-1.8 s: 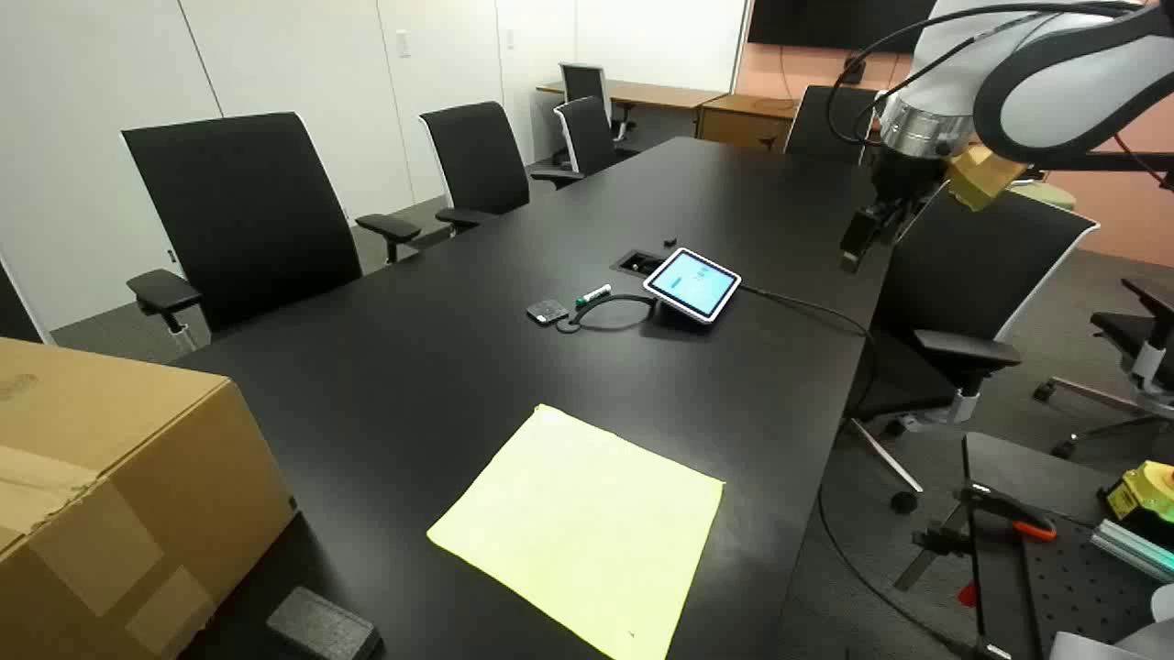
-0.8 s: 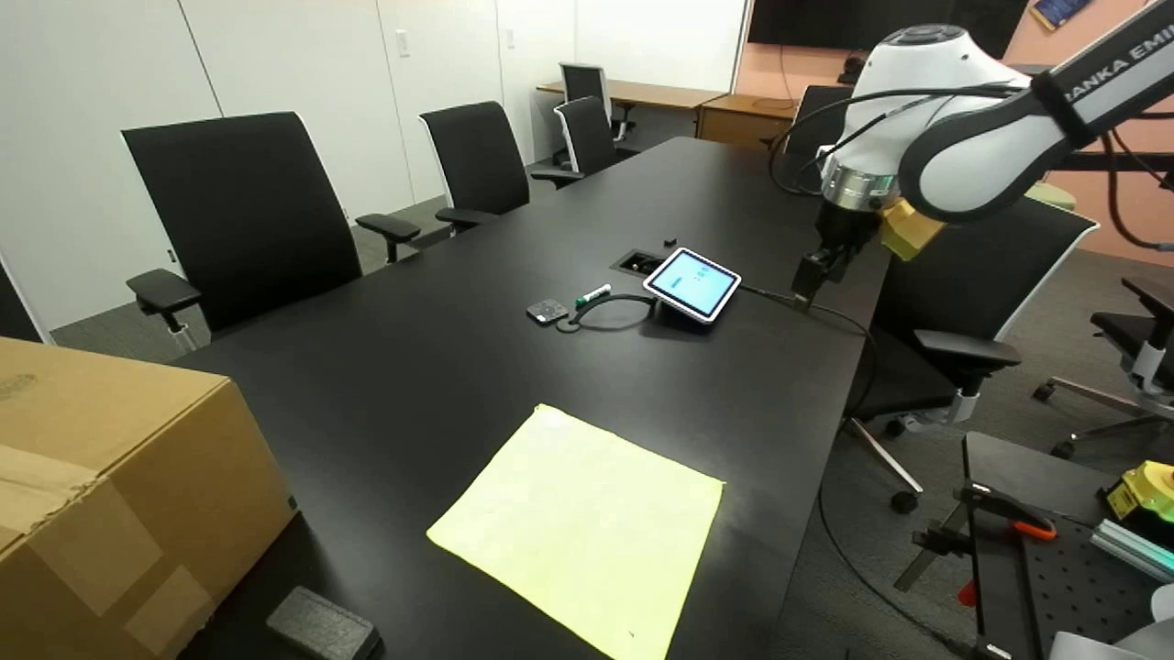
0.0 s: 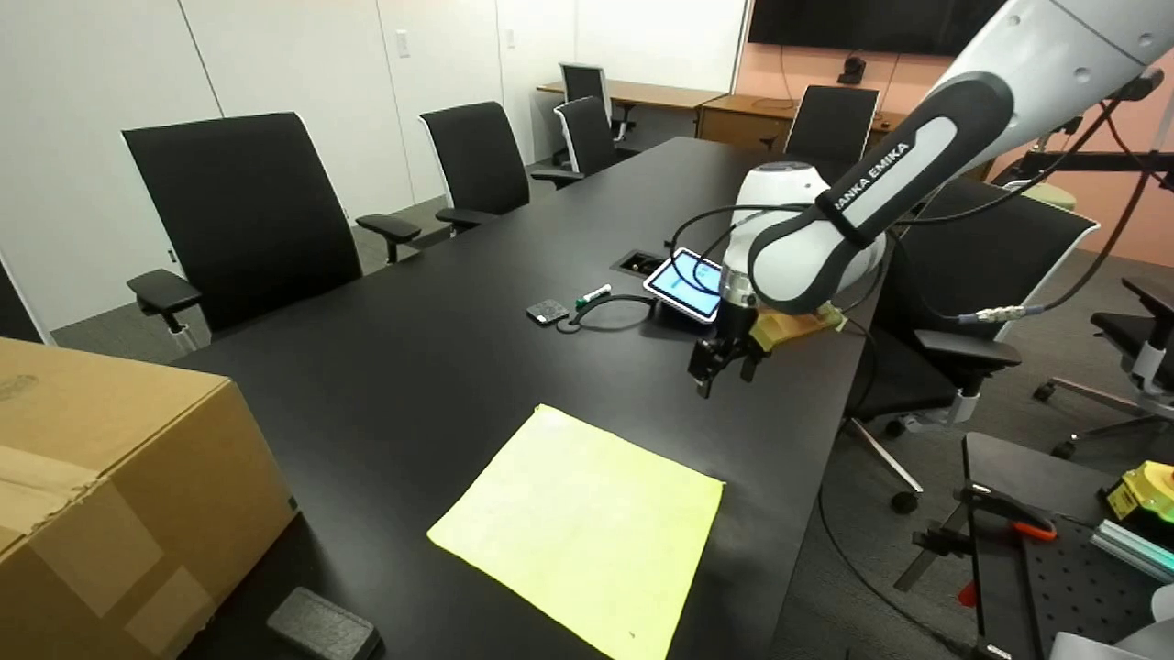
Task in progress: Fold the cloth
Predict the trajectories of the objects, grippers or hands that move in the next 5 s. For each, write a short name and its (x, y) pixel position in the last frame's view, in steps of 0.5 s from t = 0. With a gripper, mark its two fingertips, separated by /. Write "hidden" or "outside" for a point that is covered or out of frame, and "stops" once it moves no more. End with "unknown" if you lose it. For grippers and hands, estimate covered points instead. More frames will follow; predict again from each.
yellow cloth: (585, 528) (585, 528) (585, 528) (585, 528) (585, 528) (589, 526) (595, 524) (601, 523) (603, 522) (599, 513) (593, 501)
gripper: (745, 377)/(706, 393) (725, 422)/(682, 434) (722, 451)/(679, 463) (726, 469)/(684, 486) (725, 478)/(685, 497) (718, 477)/(688, 492) (713, 479)/(694, 488) (709, 483)/(704, 486) (709, 480)/(705, 482) (696, 452)/(692, 455) (667, 409)/(664, 412)

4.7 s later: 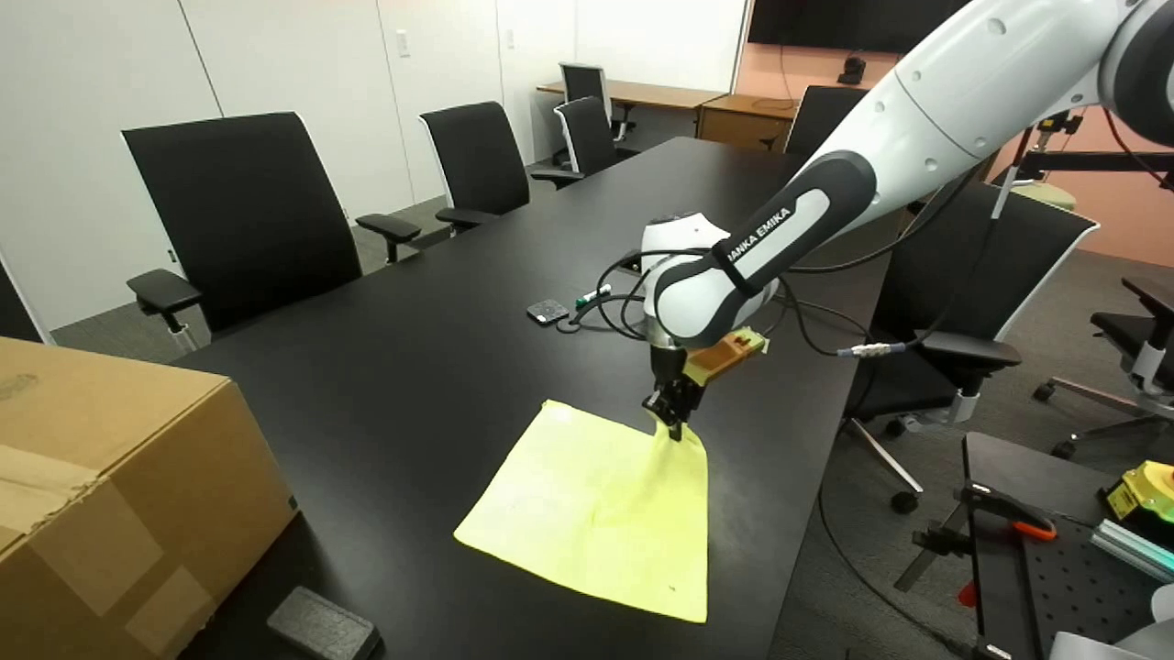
yellow cloth: (596, 508) (590, 496) (583, 484) (573, 484) stops
gripper: (681, 435)/(677, 437) (656, 389)/(653, 392) (610, 382)/(607, 384) (579, 388)/(576, 390) (554, 394)/(550, 396) (561, 375)/(535, 387) (580, 364)/(546, 394) (587, 374)/(569, 410) (629, 388)/(619, 425) (667, 403)/(664, 441) (657, 436)/(674, 477)

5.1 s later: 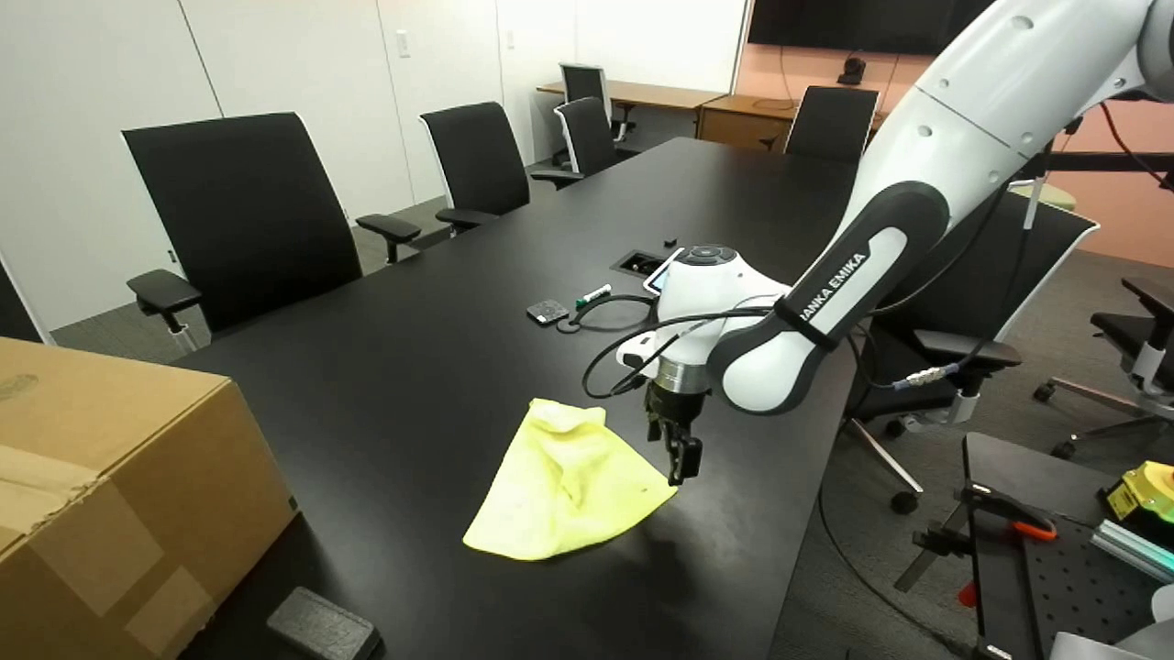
gripper: (653, 440)/(673, 481) (642, 463)/(682, 499) (639, 478)/(689, 501) (634, 479)/(685, 496) (634, 475)/(670, 487) (647, 473)/(654, 476) (647, 457)/(653, 460) (609, 446)/(615, 450) (543, 463)/(549, 468) (508, 482)/(513, 491) (502, 445)/(516, 484)

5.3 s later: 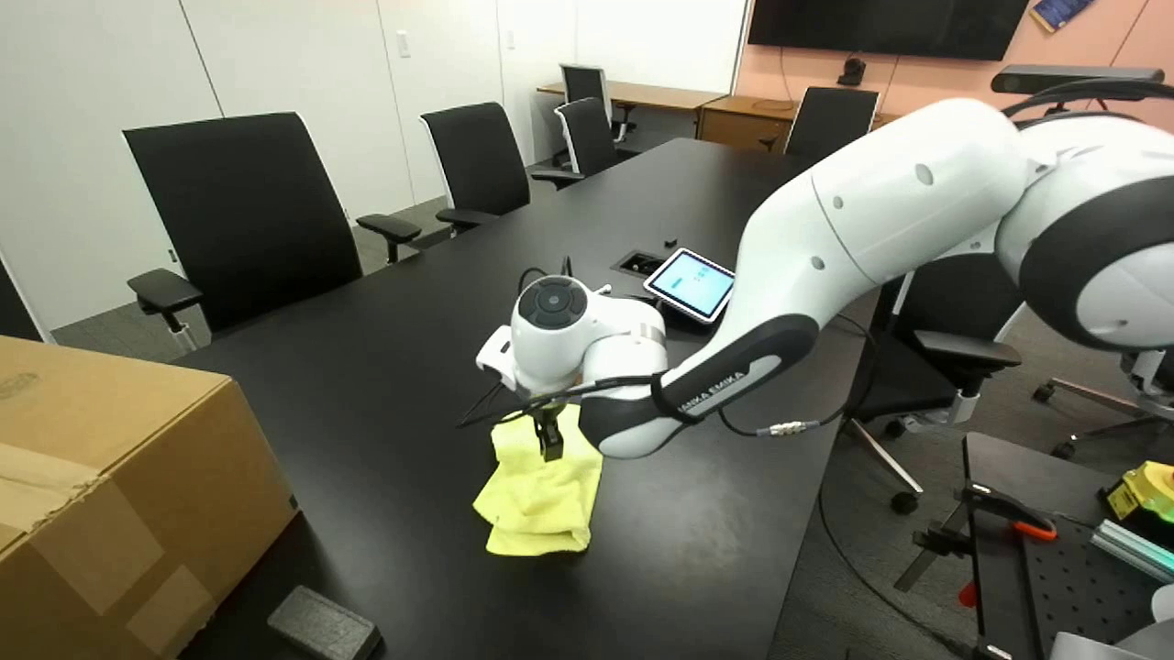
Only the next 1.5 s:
gripper: (535, 396)/(549, 444) (627, 330)/(628, 372) (702, 291)/(693, 331) (777, 253)/(763, 292)

